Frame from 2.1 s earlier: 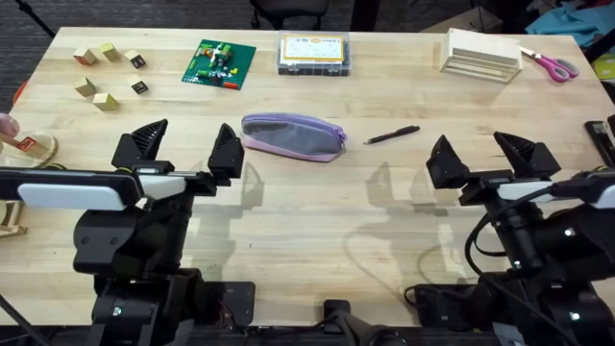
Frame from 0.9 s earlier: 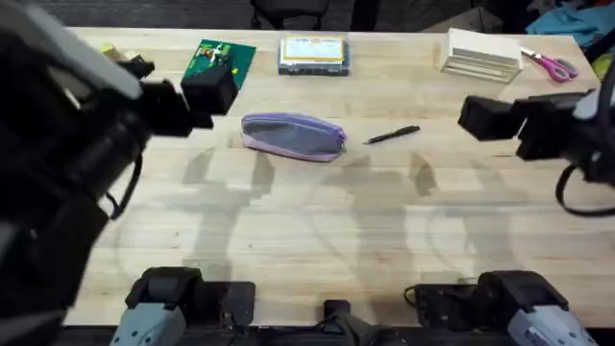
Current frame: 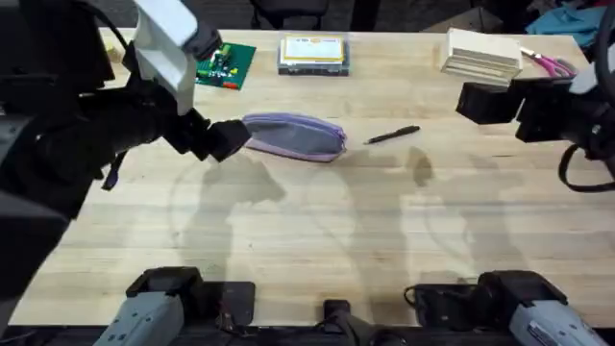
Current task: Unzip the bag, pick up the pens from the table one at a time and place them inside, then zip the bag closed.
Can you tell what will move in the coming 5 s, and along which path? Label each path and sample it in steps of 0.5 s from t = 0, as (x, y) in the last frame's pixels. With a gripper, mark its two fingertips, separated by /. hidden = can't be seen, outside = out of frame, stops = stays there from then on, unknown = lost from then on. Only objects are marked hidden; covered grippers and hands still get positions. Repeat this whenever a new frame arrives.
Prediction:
robot's left gripper: (201, 74)/(242, 116) (197, 72)/(227, 115) (217, 80)/(240, 117) (238, 97)/(255, 129) (244, 99)/(260, 132) (254, 115)/(254, 116) stops
robot's right gripper: (470, 86)/(530, 83) (470, 85)/(530, 82) (471, 84)/(530, 82) (471, 83)/(530, 82) (471, 84)/(530, 83) (471, 84)/(530, 83) (469, 87)/(528, 87) (445, 94)/(496, 92) (415, 101)/(456, 99) (346, 113)/(380, 101) (325, 133)/(355, 117)

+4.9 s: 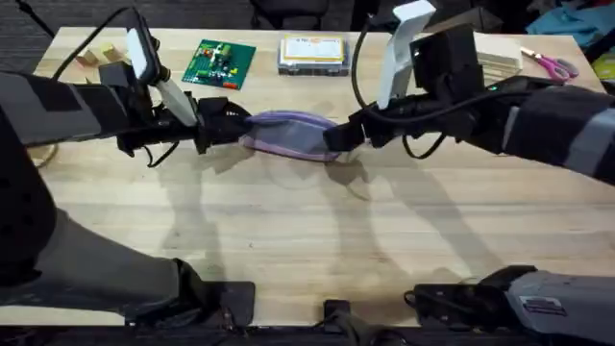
robot's right gripper: (326, 133)/(356, 116) (324, 137)/(351, 121) (330, 135)/(341, 129) (333, 134)/(337, 131) (334, 130)/(339, 128) (338, 121)/(338, 121) (339, 118)/(339, 118) (319, 111)/(319, 111) (294, 108)/(294, 108) (244, 100)/(244, 100) (233, 98)/(233, 98)

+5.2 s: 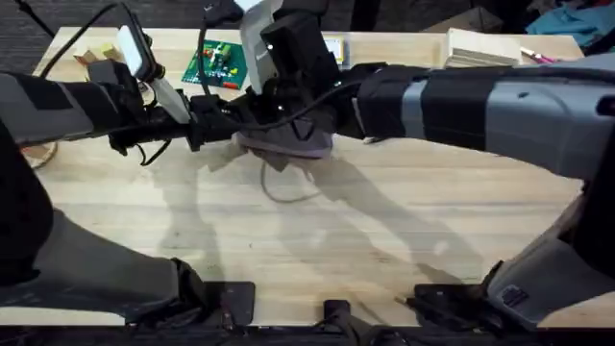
robot's left gripper: (247, 115)/(247, 115) (249, 115)/(249, 115) (250, 115)/(250, 115) (250, 115)/(250, 115) (246, 99)/(262, 131) (221, 81)/(242, 117) (206, 84)/(232, 119) (208, 97)/(233, 129) stops
robot's right gripper: (233, 100)/(233, 100) (204, 109)/(234, 83) (224, 91)/(260, 63) (252, 99)/(287, 72) (263, 81)/(301, 50) (269, 79)/(308, 47) (270, 78)/(308, 44) (295, 57)/(295, 57) (297, 84)/(297, 84) (293, 100)/(293, 100) (289, 109)/(289, 109)

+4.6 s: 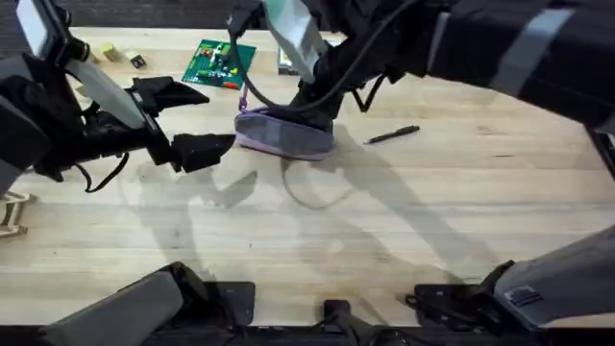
robot's right gripper: (293, 103)/(293, 103) (289, 113)/(289, 113) (288, 119)/(289, 119) (281, 138)/(295, 101) (293, 123)/(310, 81) (342, 77)/(383, 55) (368, 82)/(416, 66) (421, 79)/(475, 72) (430, 84)/(476, 104) (434, 77)/(466, 114) (397, 89)/(432, 118)

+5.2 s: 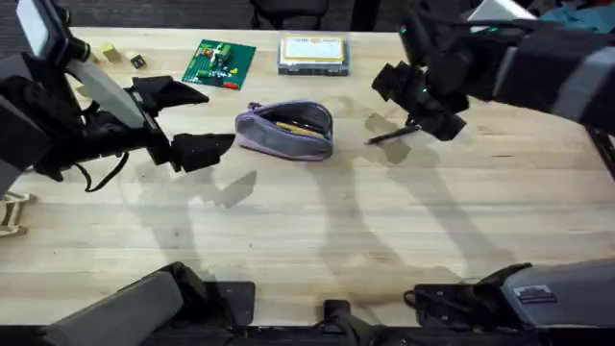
black pen: (393, 135) (393, 135) (393, 135) (392, 118) (392, 101) (391, 85) (352, 93) (315, 97) (298, 113) (293, 118) (294, 121)
robot's right gripper: (393, 95)/(427, 122) (388, 110)/(420, 136) (393, 123)/(413, 139) (403, 129)/(404, 130) (400, 115)/(400, 115) (397, 70)/(398, 70) (351, 63)/(352, 63) (308, 88)/(308, 88) (295, 112)/(295, 112) (291, 119)/(291, 118) (285, 140)/(294, 99)

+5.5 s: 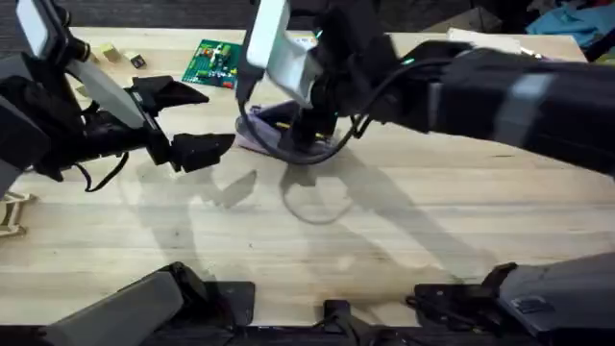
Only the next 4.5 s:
robot's left gripper: (208, 97)/(233, 130) (203, 95)/(230, 128) (190, 88)/(219, 121) (195, 90)/(220, 120) (207, 100)/(228, 126) stops
robot's right gripper: (281, 128)/(295, 83) (268, 95)/(302, 54) (262, 86)/(303, 57) (260, 80)/(304, 58) (258, 69)/(306, 58) (237, 63)/(288, 59) (215, 86)/(265, 83) (224, 102)/(268, 98) (229, 102)/(271, 98) (231, 93)/(266, 91)

